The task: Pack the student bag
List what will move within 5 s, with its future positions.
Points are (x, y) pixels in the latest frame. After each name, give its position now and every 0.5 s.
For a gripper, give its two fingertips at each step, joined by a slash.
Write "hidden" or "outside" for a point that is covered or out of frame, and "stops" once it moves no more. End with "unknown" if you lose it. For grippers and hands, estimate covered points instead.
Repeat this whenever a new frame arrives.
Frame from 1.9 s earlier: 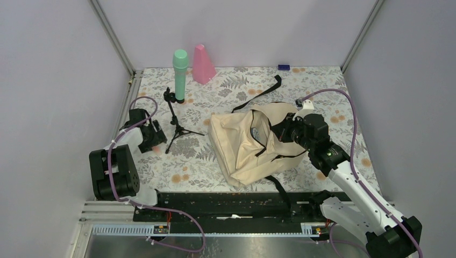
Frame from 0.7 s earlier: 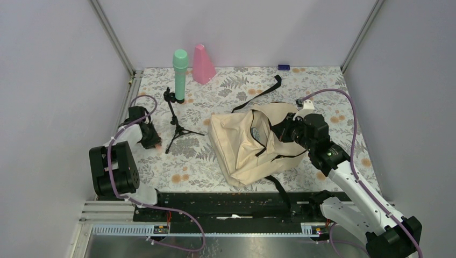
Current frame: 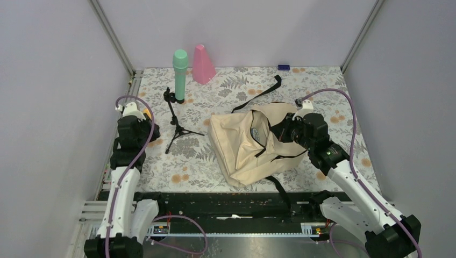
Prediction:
orange highlighter: (150, 117) (190, 130) (232, 129) (268, 119) (266, 120) (264, 122) hidden hidden (259, 128) stops
robot's left gripper: (153, 128)/(157, 126) (187, 142)/(191, 142) (230, 141)/(233, 143) (267, 130)/(270, 131) (265, 128)/(268, 128) (261, 131)/(265, 131) (256, 132)/(268, 133) (259, 131)/(270, 143) (255, 160)/(262, 171) (255, 155)/(262, 162) (257, 151)/(263, 156)

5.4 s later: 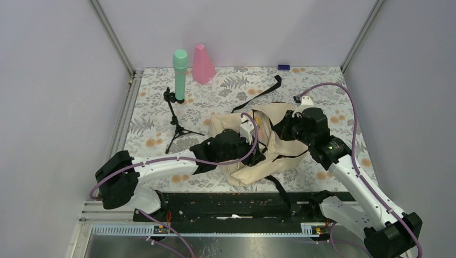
robot's left gripper: (260, 153)/(265, 157) (262, 153)/(263, 155) (265, 150)/(265, 150) (270, 141)/(270, 142) (257, 146)/(263, 152) (251, 160)/(259, 171) (253, 159)/(262, 170) (257, 159)/(263, 167) (262, 161)/(263, 162) (264, 155)/(264, 155) (260, 148)/(260, 148)
robot's right gripper: (274, 127)/(274, 127) (274, 127)/(274, 127) (274, 127)/(274, 127) (270, 127)/(285, 126) (265, 139)/(280, 137) (262, 143)/(271, 142) (262, 144)/(270, 144) (262, 144)/(269, 145) (262, 145)/(269, 145) (260, 146)/(272, 146) (257, 155)/(268, 149)

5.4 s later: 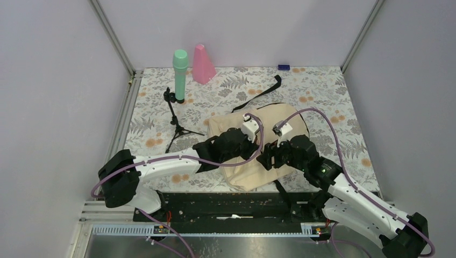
robot's left gripper: (258, 145)/(258, 146) (256, 144)/(256, 144) (254, 141)/(254, 142) (251, 134)/(251, 134) (245, 126)/(245, 126) (243, 115)/(244, 115) (244, 113)/(244, 113) stops
robot's right gripper: (257, 158)/(267, 151) (256, 155)/(264, 149) (262, 150)/(262, 150) (263, 151)/(263, 151) (263, 152)/(263, 152) (264, 155)/(264, 155) (258, 151)/(268, 146) (250, 139)/(258, 136) (257, 138)/(257, 138) (260, 143)/(260, 143) (262, 143)/(262, 143)

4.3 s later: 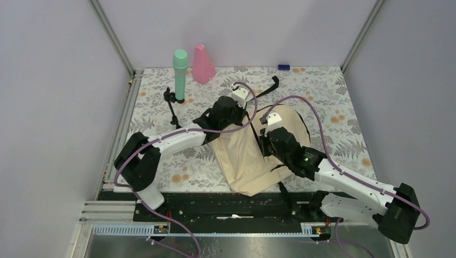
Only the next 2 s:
robot's left gripper: (245, 111)/(245, 111) (247, 112)/(248, 112) (232, 100)/(248, 107) (223, 106)/(242, 115) (184, 123)/(205, 125)
robot's right gripper: (259, 141)/(259, 141) (261, 143)/(261, 143) (259, 151)/(272, 146) (275, 133)/(295, 134) (306, 124)/(324, 133)

